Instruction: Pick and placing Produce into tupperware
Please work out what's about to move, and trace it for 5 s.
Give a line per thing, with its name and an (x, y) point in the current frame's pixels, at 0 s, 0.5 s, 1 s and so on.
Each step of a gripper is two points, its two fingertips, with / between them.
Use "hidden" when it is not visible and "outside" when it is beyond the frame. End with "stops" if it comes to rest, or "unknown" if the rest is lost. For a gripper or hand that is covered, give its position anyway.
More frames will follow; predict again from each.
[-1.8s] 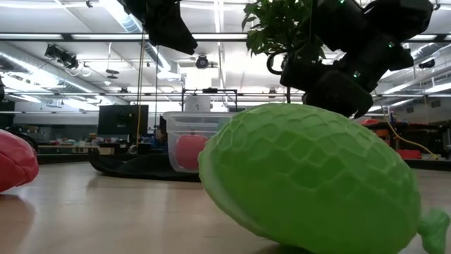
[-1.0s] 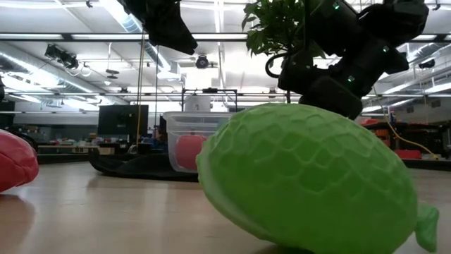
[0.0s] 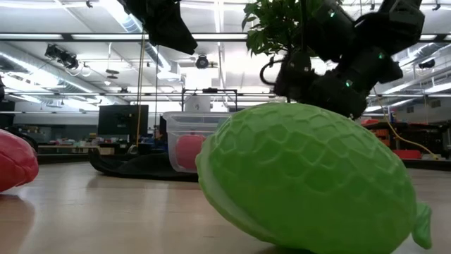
robot's right gripper: (277, 164)/(274, 168) (273, 170)/(273, 173) (276, 171)/(275, 173) (283, 134)/(280, 140) (289, 54)/(286, 60) (332, 69)/(316, 82) (284, 90)/(283, 107) (349, 92)/(343, 100) (298, 122)/(304, 129) (273, 141)/(284, 143) (266, 149)/(278, 151)

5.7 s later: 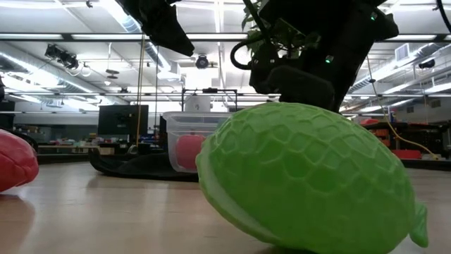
orange toy carrot: hidden hidden (245, 65) (239, 76) (231, 90) (231, 98) (229, 99) (227, 102) (225, 105) (225, 106) hidden
robot's right gripper: (266, 175)/(278, 174) (271, 174)/(277, 174) (262, 99)/(266, 109) (221, 68)/(225, 73) (233, 99)/(236, 101) (233, 101)/(236, 103) (234, 106)/(236, 109) (230, 104)/(232, 108) (231, 113)/(235, 118) (232, 115)/(237, 120) (232, 115)/(237, 122)

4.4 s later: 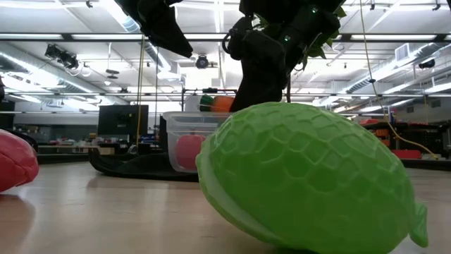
light green bumpy toy fruit: (309, 180) (309, 180) (309, 180) (309, 180) (309, 180) (309, 180) (378, 193) (413, 180) (306, 145) (253, 106) (227, 99)
orange toy carrot: (225, 106) hidden (222, 159) stops
robot's right gripper: (231, 113)/(236, 118) (234, 117)/(239, 123) (212, 67)/(217, 79) (288, 11)/(275, 48) (354, 2)/(317, 72) (296, 47)/(263, 123) (435, 134)/(277, 215) outside (271, 137)/(248, 152) (202, 65)/(207, 76) (205, 106)/(213, 110)

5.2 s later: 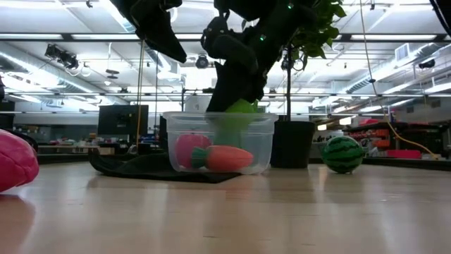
light green bumpy toy fruit: (233, 116) (235, 132) (254, 153) stops
striped toy watermelon: (342, 155) (342, 155) (342, 155) (342, 155) (342, 155) (342, 155) (342, 155) (339, 155) (329, 155) (321, 155) (321, 155)
robot's right gripper: (208, 115)/(216, 119) (209, 117)/(218, 122) (189, 64)/(199, 77) (323, 96)/(319, 100) (384, 80)/(406, 93) (385, 100)/(401, 116) (352, 118)/(378, 136) (328, 119)/(347, 134) (338, 154)/(343, 157) (324, 151)/(322, 150) (320, 160)/(318, 161)

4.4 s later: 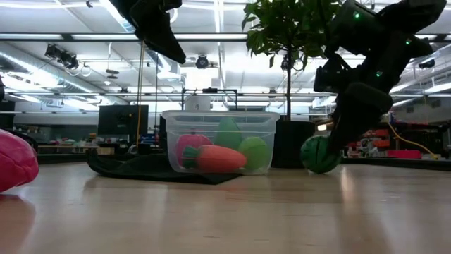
striped toy watermelon: (321, 155) (321, 155) (322, 155) (326, 151) (306, 108) (281, 56) (247, 83) (242, 100) (236, 117) (233, 128) (233, 128)
robot's left gripper: (184, 62)/(185, 58) (184, 62)/(185, 58) (183, 63)/(184, 59) (183, 63)/(184, 59) (183, 63)/(184, 59) (185, 62)/(185, 58) (184, 62)/(185, 58) (184, 62)/(185, 58) (184, 62)/(185, 58) (178, 57)/(174, 49) (112, 23)/outside
robot's right gripper: (327, 152)/(326, 151) (317, 151)/(317, 154) (300, 168)/(302, 169) (312, 168)/(311, 169) (311, 142)/(306, 146) (262, 55)/(261, 73) (225, 81)/(233, 93) (224, 96)/(234, 107) (228, 50)/(237, 74) outside outside/(403, 45)

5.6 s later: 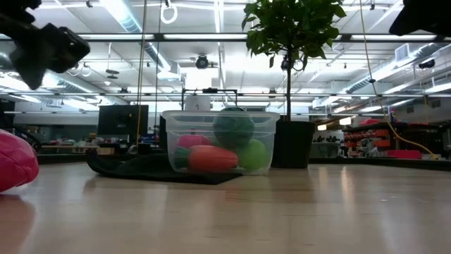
pink toy sweet potato: (4, 161) (4, 161) (4, 161) (4, 161) (4, 161) (4, 161) (10, 154) (17, 147) (121, 105) (191, 90) (198, 111)
robot's left gripper: (31, 84)/outside (16, 113)/outside (28, 129)/outside (32, 156)/outside (34, 182)/outside (36, 181)/outside (44, 180)/outside (37, 179)/outside (152, 110)/(115, 101) (213, 98)/(209, 94) (203, 109)/(195, 107)
robot's right gripper: outside/(396, 37) outside/(394, 37) outside/(395, 33) outside/(377, 37) outside/(375, 37) outside/(374, 37) outside/(374, 37) outside/(374, 37) outside/(374, 37) outside/(374, 37) outside/(360, 36)

